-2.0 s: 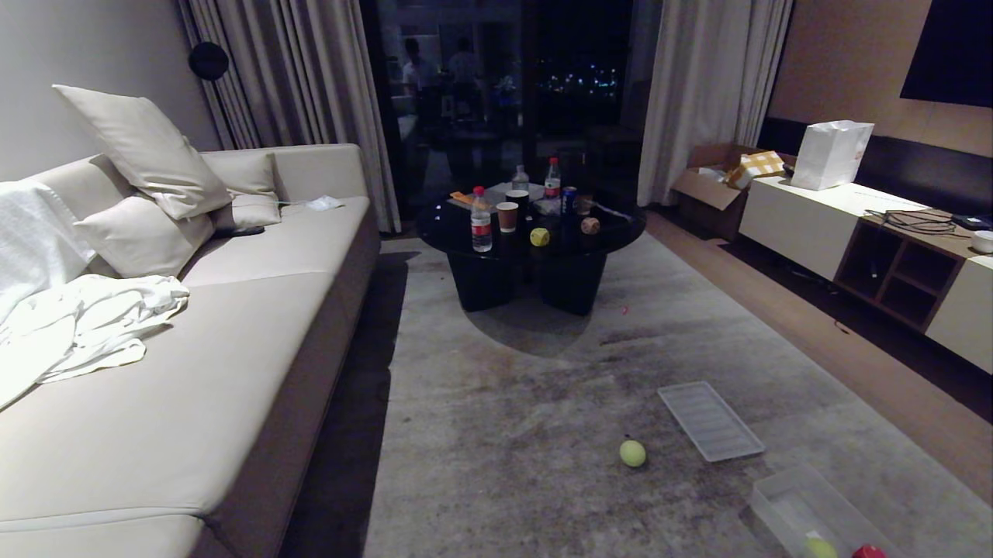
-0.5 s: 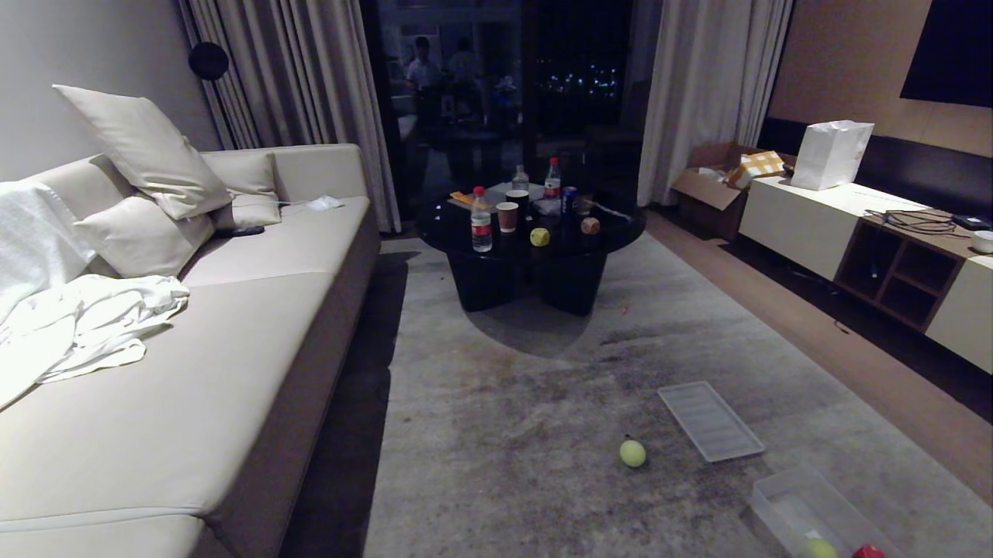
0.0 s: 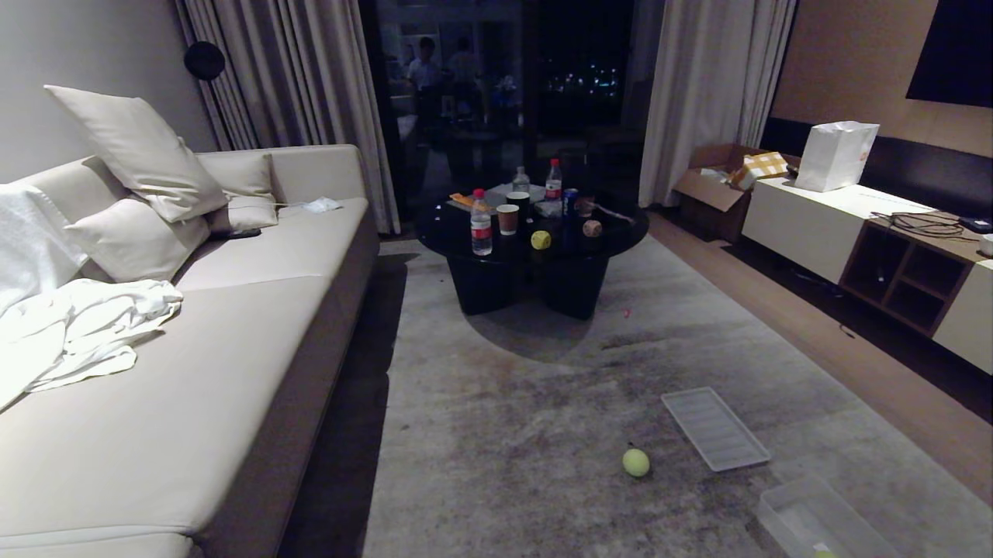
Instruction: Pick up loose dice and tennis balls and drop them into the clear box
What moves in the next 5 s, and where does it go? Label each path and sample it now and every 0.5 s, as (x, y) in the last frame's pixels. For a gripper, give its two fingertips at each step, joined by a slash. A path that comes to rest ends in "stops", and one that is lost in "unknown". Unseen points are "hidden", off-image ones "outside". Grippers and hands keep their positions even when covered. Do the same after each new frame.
yellow-green tennis ball: (636, 462) (649, 498) (653, 507) (653, 504) (654, 481) (655, 457) (658, 435) (661, 414) (666, 394) (672, 374) (682, 355)

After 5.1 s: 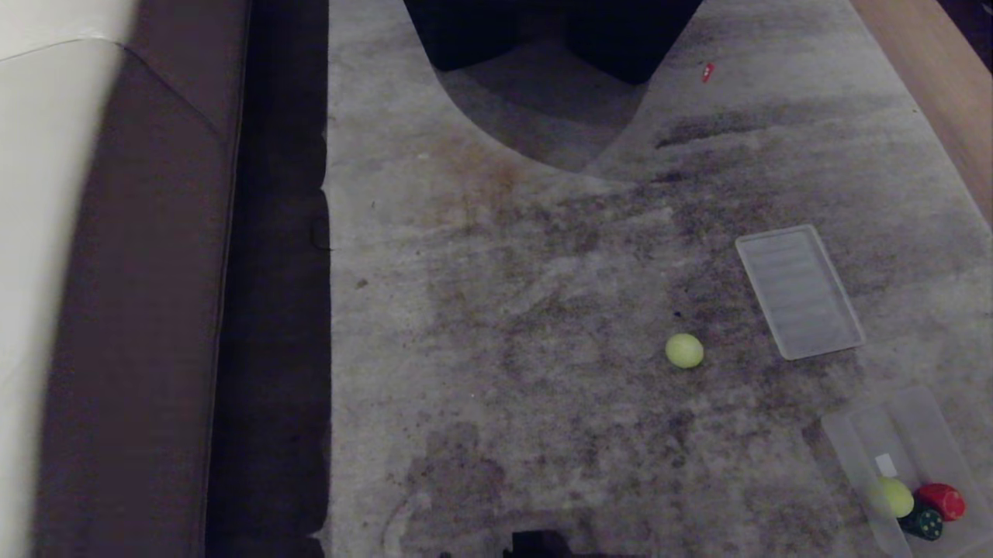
yellow-green tennis ball: (684, 350) (696, 331) (707, 319) (718, 308) stops
robot's right gripper: outside outside outside outside outside (977, 445)/(979, 445) (834, 383)/(836, 384) (753, 352)/(793, 361) (719, 340)/(772, 352) (702, 318)/(757, 330) (698, 307)/(745, 318)

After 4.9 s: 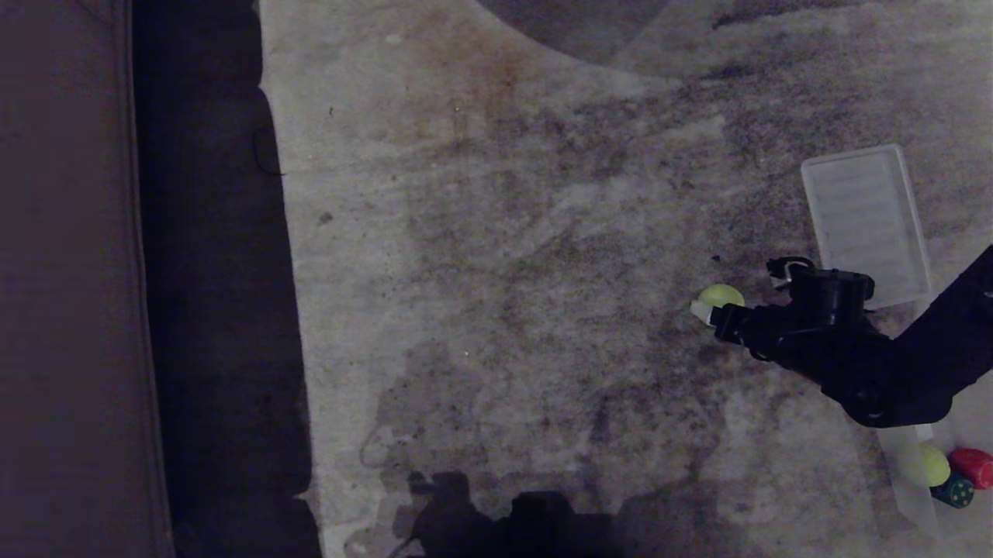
yellow-green tennis ball: (720, 305) (727, 304) (782, 327) (933, 467) hidden hidden hidden hidden hidden hidden hidden
robot's right gripper: (696, 308)/(748, 320) (711, 304)/(742, 310) (766, 331)/(804, 336) (906, 463)/(962, 460) outside outside outside stops

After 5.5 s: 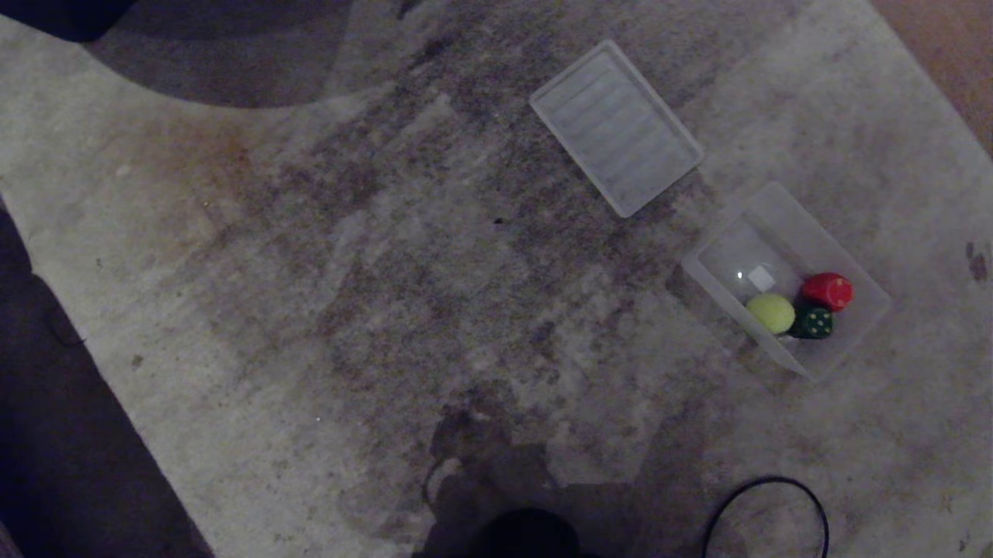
yellow-green tennis ball: hidden hidden hidden hidden (962, 446) (833, 379) (763, 312) (732, 248) (722, 231) (696, 221) (652, 220)
robot's right gripper: outside outside outside outside (959, 469)/outside (797, 349)/(837, 365) (738, 328)/(772, 343) (718, 241)/(745, 257) (705, 208)/(728, 223) (700, 218)/(734, 237) (716, 235)/(763, 254)

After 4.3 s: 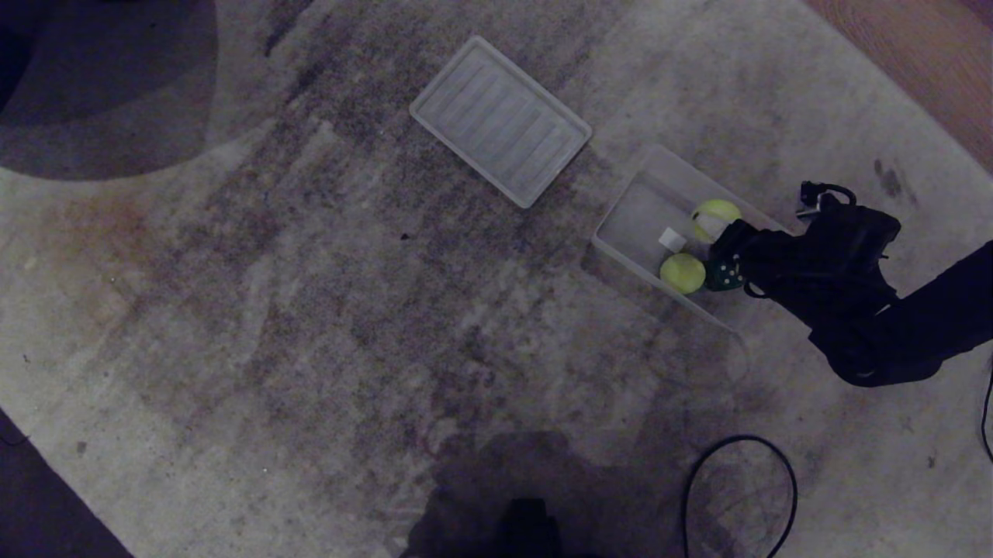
yellow-green tennis ball: (717, 222) (672, 221) (645, 211) (640, 206) (641, 208) (641, 208) (641, 208) (639, 212) (630, 231) (620, 250) (612, 271)
robot's right gripper: (702, 214)/(729, 230) (706, 224)/(748, 242) (754, 269)/(787, 282) (868, 401)/(869, 401) outside outside outside stops

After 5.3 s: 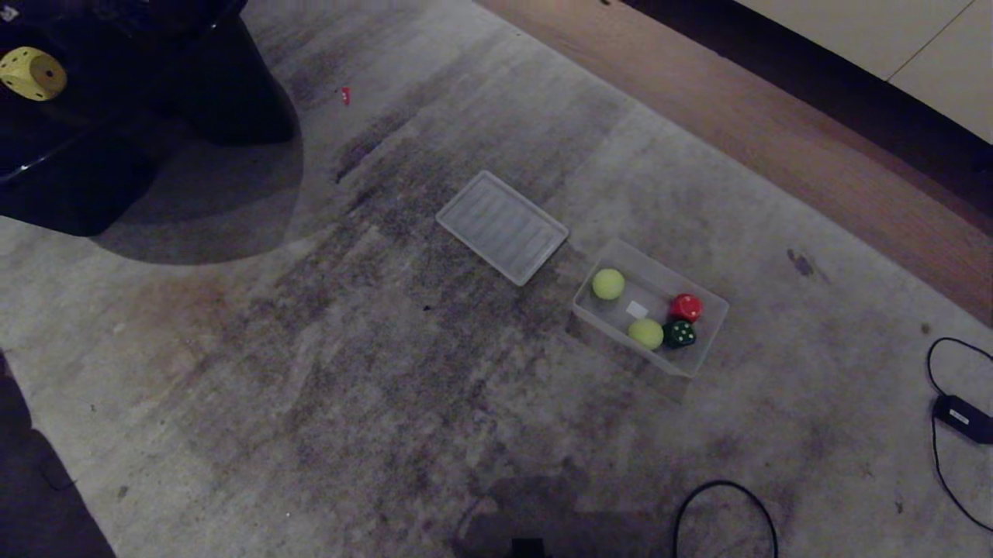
yellow-green tennis ball: (608, 284) (602, 307) (597, 330) (593, 353) (591, 377) (589, 401) (587, 421) (588, 438) (621, 447) (708, 479) (765, 508)

